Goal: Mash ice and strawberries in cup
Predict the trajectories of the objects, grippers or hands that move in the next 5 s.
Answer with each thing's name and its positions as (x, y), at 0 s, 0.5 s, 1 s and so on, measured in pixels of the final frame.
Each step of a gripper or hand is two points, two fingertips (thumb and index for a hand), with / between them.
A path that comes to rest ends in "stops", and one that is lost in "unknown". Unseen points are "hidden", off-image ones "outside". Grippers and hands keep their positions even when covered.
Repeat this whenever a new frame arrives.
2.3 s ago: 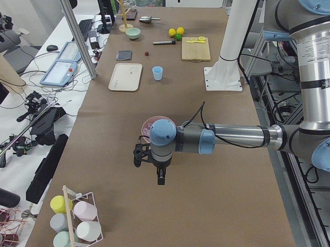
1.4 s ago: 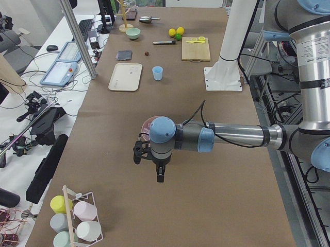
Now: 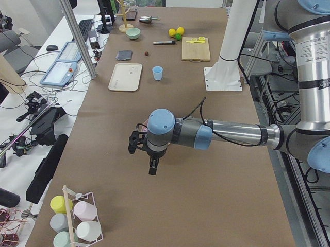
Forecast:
clear ice cube: hidden hidden (161, 129) (161, 129) (161, 129) (161, 129) (161, 129) (161, 129) (161, 129) (158, 121) (151, 107)
robot's left gripper: (151, 171)/(155, 153) (140, 159)/(147, 142) (138, 137)/(147, 122) (145, 132)/(152, 117) (151, 129)/(155, 115) (158, 130)/(162, 118) (160, 132)/(164, 121) (160, 133)/(163, 124) (161, 131)/(162, 126) (159, 126)/(161, 122) (150, 109)/(152, 105)
robot's right gripper: outside outside outside (170, 1)/outside (169, 6)/(169, 3) stops

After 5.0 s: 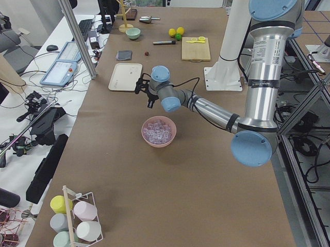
clear ice cube: (150, 106) (153, 88) (155, 81) (157, 75) (159, 70) hidden hidden hidden hidden hidden hidden
hand on the left: outside outside outside outside outside outside outside (21, 18)/(19, 20) (28, 28)/(26, 30) (33, 36)/(30, 39) (34, 41)/(30, 44)
robot's left gripper: (150, 107)/(151, 103) (152, 88)/(153, 85) (157, 78)/(158, 75) (159, 72)/(159, 69) (158, 71)/(159, 67) (158, 70)/(159, 64) (157, 74)/(159, 63) (154, 88)/(157, 77) (149, 117)/(155, 107) (149, 137)/(156, 126) (153, 136)/(157, 127)

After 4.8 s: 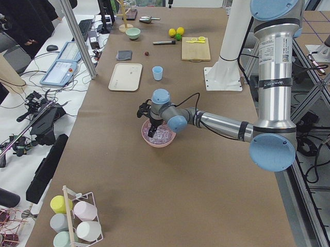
clear ice cube: (152, 132) (152, 132) (152, 132) (152, 132) (151, 132) (147, 122) (145, 108) (150, 91) (155, 74) (158, 68) (160, 69)
hand on the left: (35, 41)/(32, 44) (32, 41)/(29, 44) (28, 42)/(25, 44) (27, 42)/(24, 44) (30, 41)/(26, 44) (33, 39)/(30, 43) (34, 39)/(30, 42) outside outside outside outside
robot's left gripper: (151, 137)/(157, 126) (153, 136)/(157, 128) (153, 134)/(156, 129) (153, 134)/(156, 129) (153, 133)/(154, 130) (150, 129)/(152, 126) (144, 105)/(146, 102) (151, 80)/(152, 77) (155, 69)/(155, 67) (156, 67)/(157, 64) (159, 69)/(159, 64)

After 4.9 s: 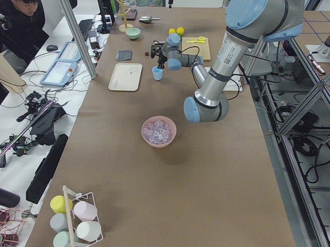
hand on the left: outside outside outside outside outside (23, 48)/(23, 52) (27, 48)/(27, 51) (36, 47)/(36, 49) (42, 46)/(41, 48) outside outside
hand on the right: outside outside outside (23, 36)/(26, 38) (26, 43)/(29, 45) (28, 50)/(32, 52) outside outside outside outside (49, 32)/(51, 33)
robot's left gripper: (158, 68)/(158, 64) (160, 72)/(161, 61) (157, 78)/(159, 68) (147, 94)/(152, 85) (146, 115)/(153, 106) (151, 133)/(158, 123) (154, 137)/(160, 127) (157, 139)/(162, 129) (158, 139)/(163, 131) (159, 137)/(163, 128) (161, 133)/(165, 124)

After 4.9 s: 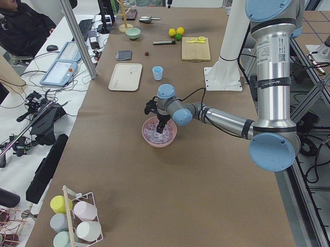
hand on the left: outside outside (44, 37)/(46, 40) (40, 37)/(42, 39) (38, 37)/(40, 40) (39, 39)/(41, 43) (40, 41)/(41, 45) (40, 44)/(41, 47) stops
hand on the right: (50, 31)/(52, 33) (47, 33)/(49, 35) (43, 34)/(46, 37) (40, 33)/(42, 36) (30, 28)/(32, 31) (12, 18)/(16, 22) (12, 19)/(16, 23) (25, 30)/(29, 34) (36, 36)/(40, 40) (43, 35)/(44, 38) (45, 35)/(48, 38)
robot's left gripper: (161, 133)/(165, 125) (158, 133)/(162, 124) (148, 136)/(151, 126) (150, 136)/(150, 125) (159, 133)/(160, 122) (163, 131)/(164, 121) (167, 131)/(166, 120) stops

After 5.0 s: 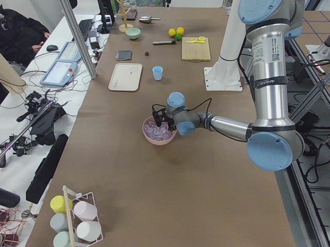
hand on the left: (42, 44)/(42, 46) (44, 36)/(46, 39) (48, 29)/(51, 32) (71, 27)/(75, 28) (78, 26)/(82, 26) (64, 27)/(69, 28) (57, 31)/(61, 33) (56, 36)/(60, 38) (54, 42)/(58, 44) (51, 41)/(55, 44) (48, 35)/(52, 38)
hand on the right: (45, 35)/(48, 38) (45, 33)/(48, 36) (46, 30)/(48, 33) (51, 26)/(53, 29) (54, 24)/(57, 26) (55, 24)/(58, 26) (56, 23)/(59, 26) (55, 23)/(58, 26) (55, 22)/(58, 26) (53, 23)/(56, 26) (49, 24)/(52, 27)
robot's left gripper: (169, 130)/(166, 121) (168, 127)/(166, 123) (167, 124)/(166, 120) (158, 115)/(158, 111) (150, 89)/(150, 86) (153, 75)/(154, 72) (157, 70)/(157, 67) (158, 69)/(158, 65) (158, 71)/(157, 61) (156, 72)/(158, 63) (138, 90)/(145, 81)
robot's right gripper: (168, 8)/(167, 4) (168, 8)/(167, 4) (168, 8)/(167, 4) (168, 8)/(167, 4) (168, 8)/(167, 4) (168, 8)/(167, 4) (168, 8)/(167, 4) (168, 8)/(167, 4) (167, 8)/(167, 4) (167, 9)/(166, 5) (163, 14)/(163, 11)

